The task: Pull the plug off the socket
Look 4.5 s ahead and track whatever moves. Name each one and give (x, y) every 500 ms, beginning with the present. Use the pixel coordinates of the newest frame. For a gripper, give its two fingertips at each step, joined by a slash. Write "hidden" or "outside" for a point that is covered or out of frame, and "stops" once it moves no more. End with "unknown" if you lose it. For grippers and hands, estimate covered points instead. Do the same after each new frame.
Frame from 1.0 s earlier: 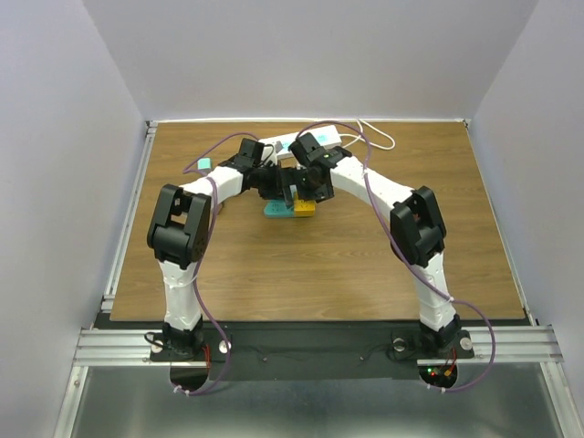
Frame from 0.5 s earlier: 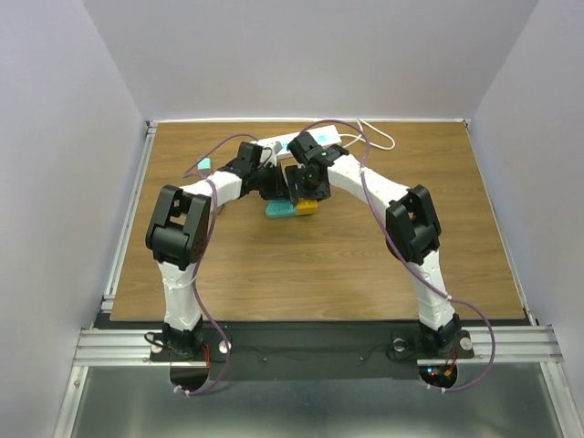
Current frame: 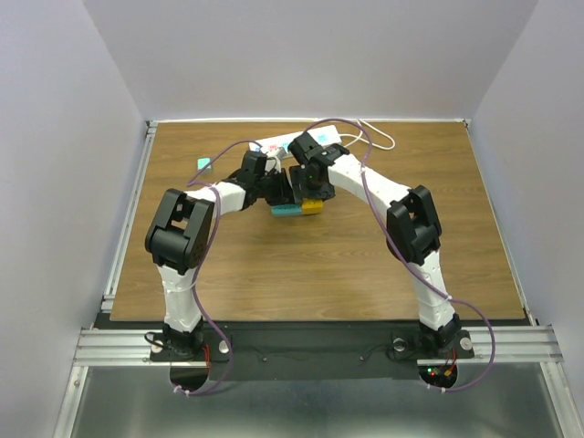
yellow cube plug: (312, 203) (316, 203) (322, 195) (344, 185) (373, 211) (367, 236) stops
robot's left gripper: (298, 206)/(298, 206) (302, 208)/(302, 208) (307, 211)/(307, 211) (308, 211)/(308, 211) (294, 209)/(294, 209) (296, 178)/(296, 178) (286, 147)/(286, 147) (244, 110)/(261, 107) (215, 112)/(242, 103) (203, 115)/(230, 104)
robot's right gripper: (300, 204)/(319, 201) (305, 204)/(325, 201) (303, 186)/(324, 184) (343, 189)/(365, 190) (378, 218)/(398, 223) (366, 209)/(396, 217) (370, 160)/(399, 168) (366, 152)/(394, 157) (365, 153)/(393, 158) (357, 156)/(384, 160)

